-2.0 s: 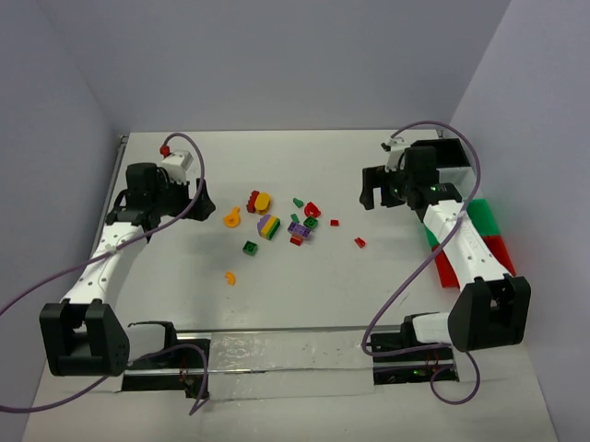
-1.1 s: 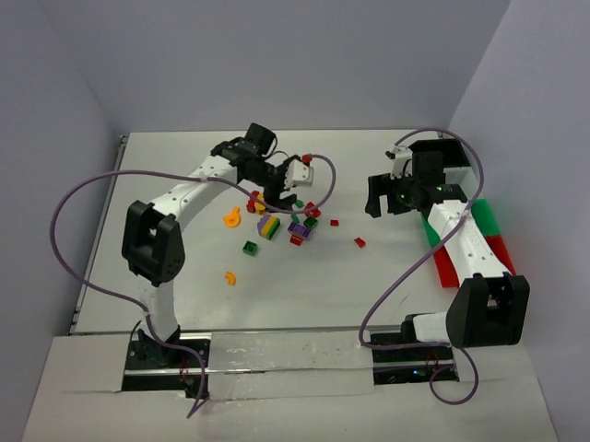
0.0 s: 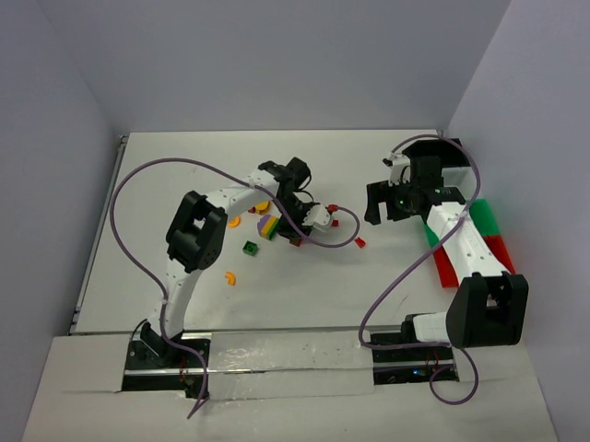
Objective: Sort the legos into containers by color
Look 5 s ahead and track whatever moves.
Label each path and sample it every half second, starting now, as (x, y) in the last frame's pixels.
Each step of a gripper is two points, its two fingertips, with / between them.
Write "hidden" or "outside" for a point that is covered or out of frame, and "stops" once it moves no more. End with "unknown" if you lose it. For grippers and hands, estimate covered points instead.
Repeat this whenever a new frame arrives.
purple lego piece: hidden (300, 232) (259, 169) (259, 183) (260, 193) (257, 194) (246, 185) (249, 171) (275, 183) (278, 185) (277, 187)
red rectangular lego brick: (296, 240) (297, 241) (268, 174) (268, 187) hidden hidden (319, 212) hidden hidden hidden hidden
robot's left gripper: (303, 230)/(296, 244) (302, 229)/(300, 237) (262, 170)/(265, 169) (265, 192)/(265, 185) (266, 193)/(265, 187) (270, 197)/(269, 191) (266, 196)/(266, 190) (254, 167)/(257, 164) (274, 184)/(281, 185) stops
robot's right gripper: (366, 217)/(392, 211) (364, 218)/(390, 212) (346, 190)/(371, 176) (287, 196)/(306, 169) (271, 211)/(285, 184) (270, 206)/(276, 194) (277, 209)/(282, 199) (377, 212)/(387, 206) (460, 233)/(473, 232) (469, 248)/(482, 246) (460, 243)/(488, 238)

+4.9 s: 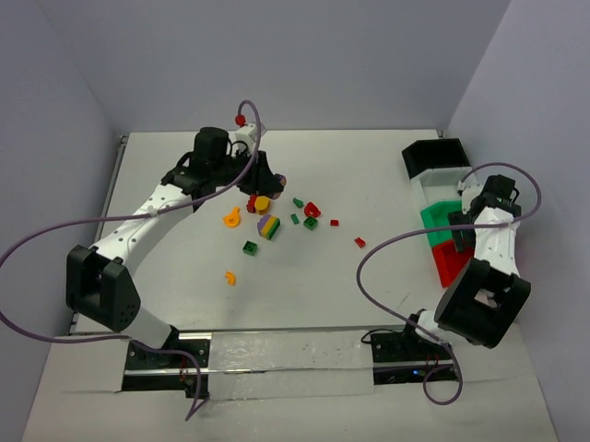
purple lego piece: (277, 186) (277, 192) (280, 200) (283, 209) (283, 212) (284, 211) (313, 193) hidden hidden hidden hidden
robot's left gripper: (276, 185)/(283, 187) (274, 185)/(278, 185) (284, 199)/(283, 202) (289, 208)/(288, 212) (289, 209)/(288, 213) (289, 210)/(288, 214) (268, 189)/(277, 198) (224, 166)/(247, 173) (213, 165)/(240, 169) stops
robot's right gripper: (463, 252)/(489, 248) (365, 198)/(384, 188) (309, 194)/(316, 189) (289, 199)/(294, 192) (284, 206)/(288, 200) (285, 207)/(287, 204) (316, 187)/(321, 185) (421, 153)/(432, 153) (435, 172)/(446, 171) (429, 174)/(439, 172) (424, 185)/(434, 183)

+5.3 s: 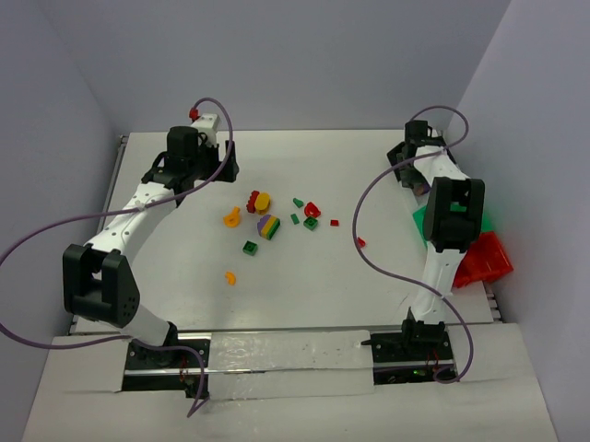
black bin: (419, 157) (418, 158) (417, 158) (417, 158) (424, 157) (431, 155) stops
robot's right gripper: (414, 187)/(434, 183) (412, 164)/(435, 160) (400, 159)/(418, 155) (373, 162)/(380, 160) (381, 171)/(389, 170) (378, 175)/(391, 172) (314, 195)/(331, 184) (300, 224)/(316, 212) (301, 231)/(316, 220) (309, 225)/(314, 222) (354, 187)/(361, 184)

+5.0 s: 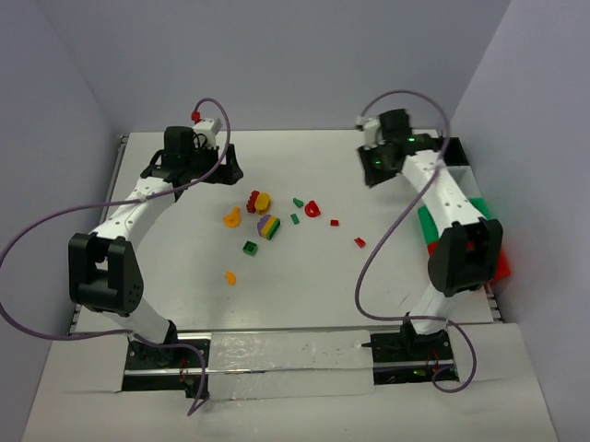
small red sloped lego: (360, 242) (360, 242) (360, 242) (360, 242) (360, 242) (360, 242) (360, 242) (360, 242) (360, 242) (362, 242) (386, 232)
robot's left gripper: (217, 170)/(242, 174) (220, 168)/(245, 172) (220, 168)/(245, 172) (220, 167)/(245, 171) (273, 168)/(291, 173) (348, 177)/(360, 178) (356, 179)/(368, 181) (334, 192)/(348, 194) (225, 150)/(244, 147) (210, 164)/(230, 160) (209, 164)/(229, 160)
robot's right gripper: (366, 184)/(373, 181) (458, 209)/(466, 208) (447, 216)/(469, 214) (442, 214)/(466, 211) (434, 216)/(462, 214) (430, 216)/(459, 216) (427, 211)/(455, 212) (406, 199)/(434, 196) (352, 226)/(367, 217) (353, 244)/(366, 237) (364, 246)/(368, 244)

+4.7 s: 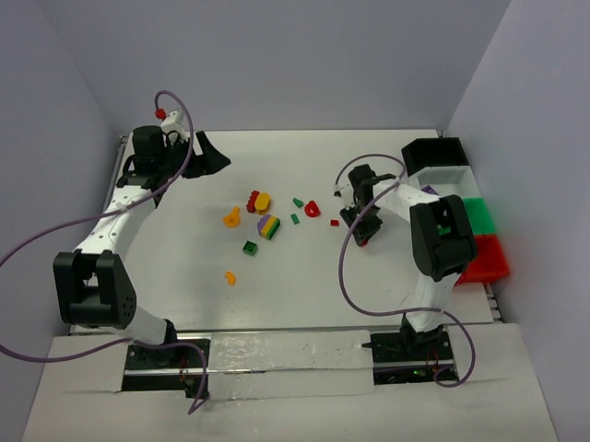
small red sloped lego: (363, 242) (402, 226) hidden hidden hidden (457, 264) (457, 264) (457, 264) (457, 264) hidden (457, 264)
robot's left gripper: (209, 164)/(229, 160) (209, 164)/(229, 160) (205, 159)/(228, 157) (198, 156)/(223, 154) (209, 163)/(231, 167) (213, 164)/(234, 169) (213, 165)/(234, 169) (213, 162)/(233, 166) stops
robot's right gripper: (358, 244)/(364, 241) (408, 223)/(412, 222) (468, 251)/(474, 250) (458, 242)/(486, 240) (353, 223)/(371, 214) (331, 219)/(339, 204) (329, 224)/(333, 210) (332, 226)/(335, 216) (334, 224)/(335, 220) (351, 210)/(353, 206) (447, 244)/(452, 241)

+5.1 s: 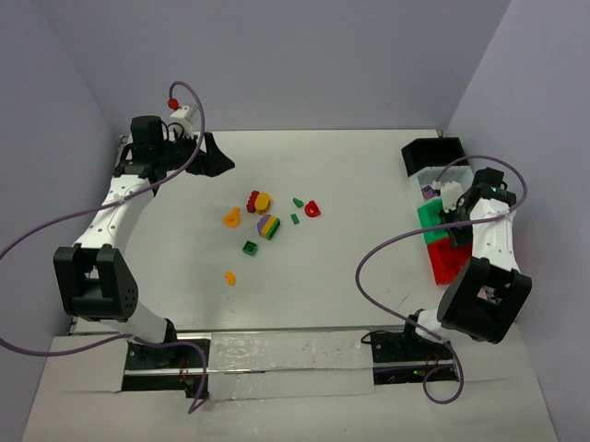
red rounded arch lego: (312, 209) (312, 209) (312, 209) (312, 209) (312, 209) (317, 211) (391, 192) hidden hidden hidden (468, 262)
robot's right gripper: (453, 247)/(458, 245) (454, 253)/(477, 244) (359, 194)/(377, 184) (303, 208)/(317, 201) (311, 208)/(321, 203) (317, 209)/(320, 208) (428, 204)/(434, 203) (483, 258)/(488, 258) (482, 247)/(496, 246) (408, 201)/(420, 197) (301, 195)/(310, 189)

